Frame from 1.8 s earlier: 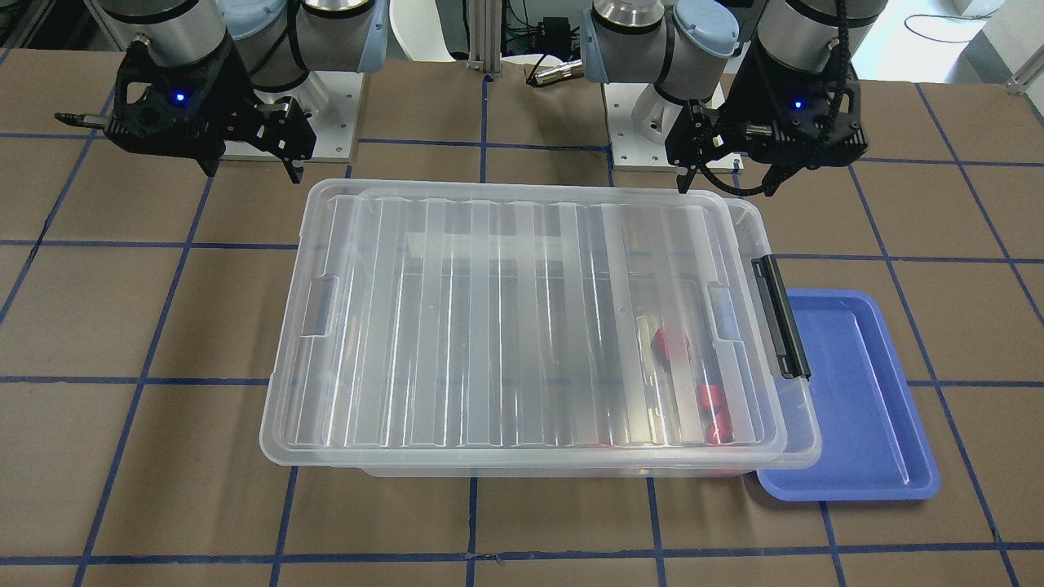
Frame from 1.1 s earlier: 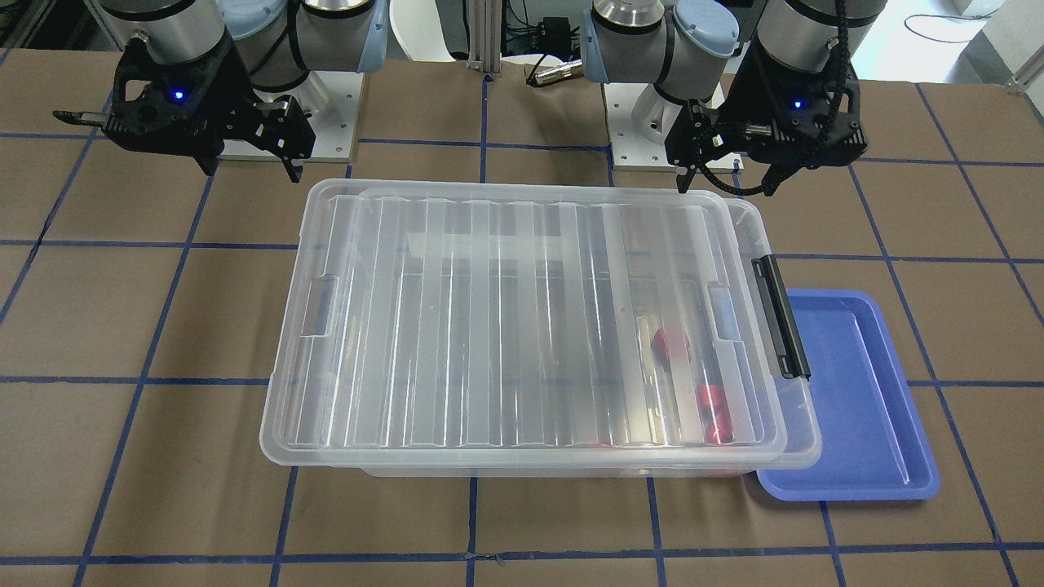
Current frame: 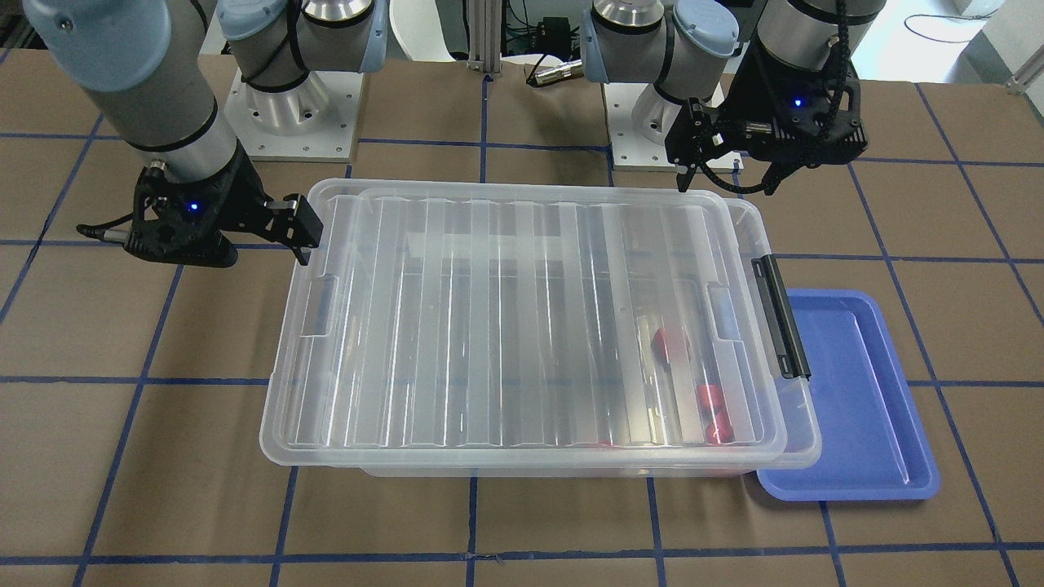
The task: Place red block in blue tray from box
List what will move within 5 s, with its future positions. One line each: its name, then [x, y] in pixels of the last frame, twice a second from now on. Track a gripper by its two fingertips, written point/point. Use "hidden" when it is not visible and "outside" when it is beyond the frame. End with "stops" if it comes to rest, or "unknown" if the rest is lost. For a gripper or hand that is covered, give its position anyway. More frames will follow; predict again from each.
clear plastic box lid: [520, 316] [520, 316] [520, 316] [520, 316] [520, 316] [519, 316] [502, 316] [485, 316] [457, 316] [427, 316] [401, 315]
robot's right gripper: [303, 259]/[229, 253] [306, 306]/[234, 301] [308, 319]/[236, 315] [306, 323]/[235, 319] [304, 328]/[232, 324] [298, 331]/[226, 326] [289, 334]/[217, 330] [263, 337]/[190, 334] [226, 339]/[151, 336] [196, 338]/[119, 337] [164, 336]/[87, 337]

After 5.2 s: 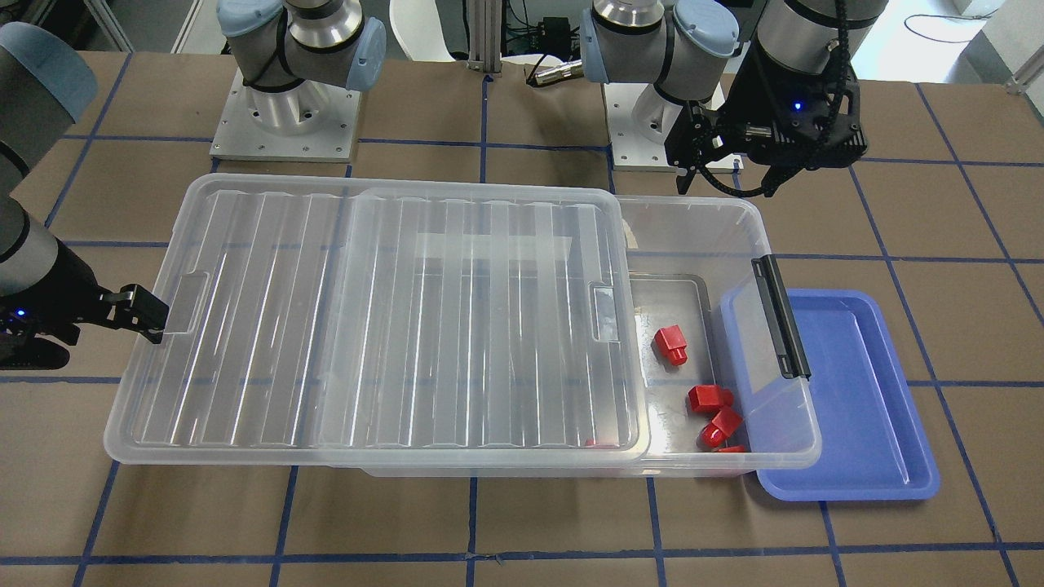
robot's left gripper: [761, 192]/[684, 189] [756, 200]/[680, 199] [733, 258]/[665, 258] [707, 304]/[647, 306] [699, 311]/[641, 314] [699, 314]/[642, 317] [700, 317]/[645, 322] [698, 321]/[645, 329] [694, 323]/[642, 332] [689, 326]/[641, 335] [675, 332]/[653, 336]
robot's right gripper: [156, 336]/[78, 336] [148, 336]/[69, 335] [146, 335]/[66, 335] [138, 312]/[55, 311] [170, 256]/[86, 250] [198, 256]/[115, 249] [206, 252]/[124, 246] [229, 252]/[147, 246] stops

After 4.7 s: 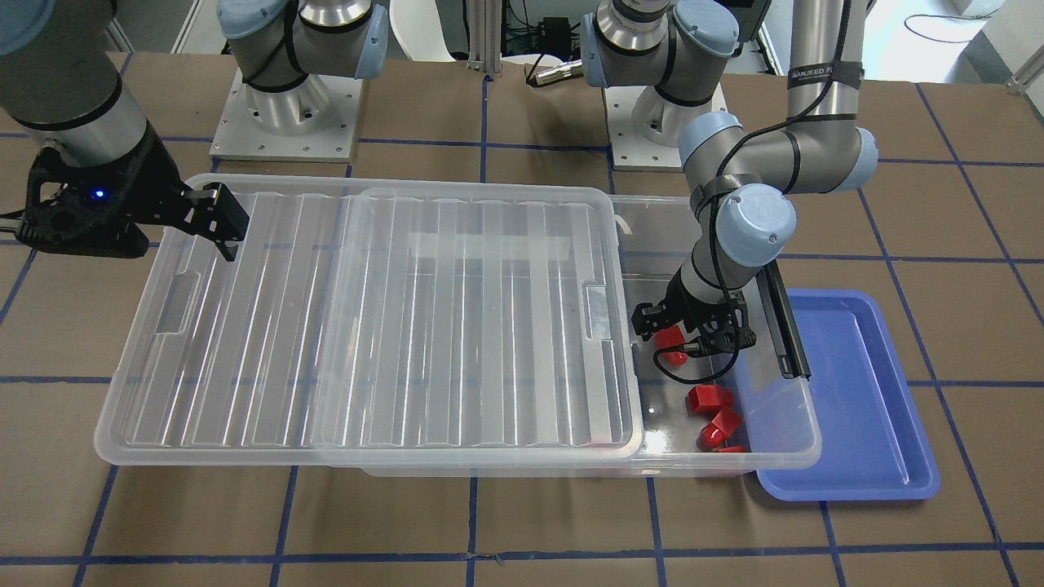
red block: [670, 344] [687, 336] [703, 328] [719, 305] [763, 277] [828, 281] [855, 321] [865, 347] [851, 352] [836, 356] [827, 359]
robot's left gripper: [686, 327]/[643, 335] [674, 333]/[656, 337] [703, 331]/[684, 335] [720, 286]/[699, 291] [751, 261]/[728, 265] [862, 252]/[835, 252] [901, 296]/[877, 292] [863, 346]/[840, 341] [849, 357]/[825, 351] [895, 350]/[837, 340] [906, 308]/[839, 300]
robot's right gripper: [230, 255]/[148, 249] [230, 255]/[148, 250] [230, 254]/[147, 250] [229, 254]/[146, 249] [228, 255]/[145, 250] [205, 261]/[121, 257] [136, 277]/[50, 278] [88, 284]/[4, 290] [91, 296]/[13, 303] [128, 305]/[56, 310] [141, 311]/[70, 316]

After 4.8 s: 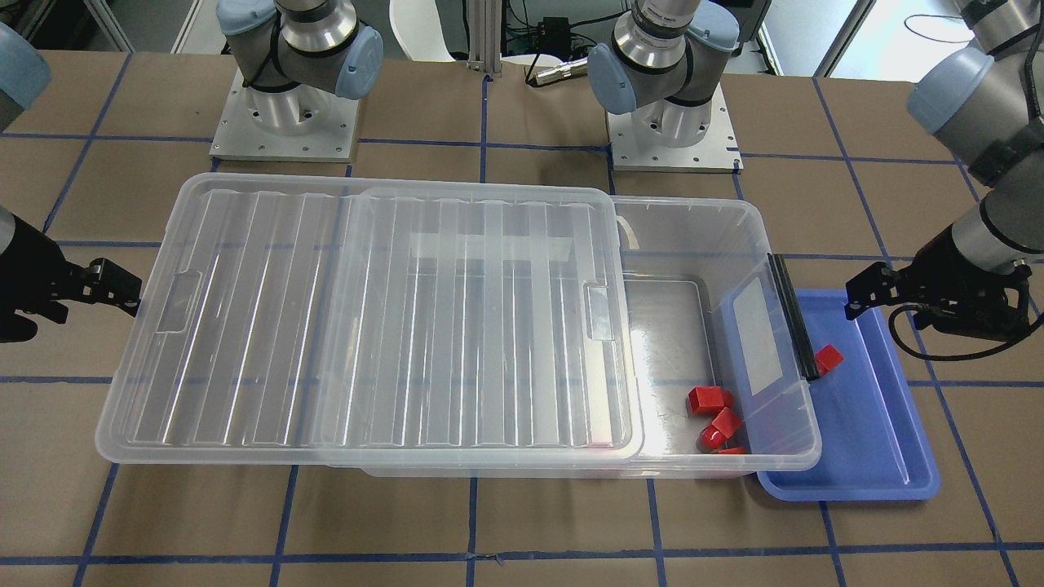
clear plastic box lid: [382, 315] [407, 315] [433, 316] [463, 316] [494, 316] [514, 316] [520, 316] [526, 316] stops
robot's left gripper: [909, 326]/[846, 316] [878, 265]/[805, 260] [798, 225]/[718, 223] [768, 219]/[687, 217] [798, 217]/[717, 217] [804, 217]/[724, 217] [803, 216]/[723, 217] stops
robot's right gripper: [137, 309]/[66, 314] [155, 312]/[84, 316] [187, 315]/[116, 317] [222, 317]/[152, 317] [259, 318]/[189, 315] [280, 318]/[211, 313] [291, 318]/[223, 312] [274, 313]/[199, 308] [262, 235]/[182, 229] [284, 198]/[205, 192] [290, 198]/[211, 192]

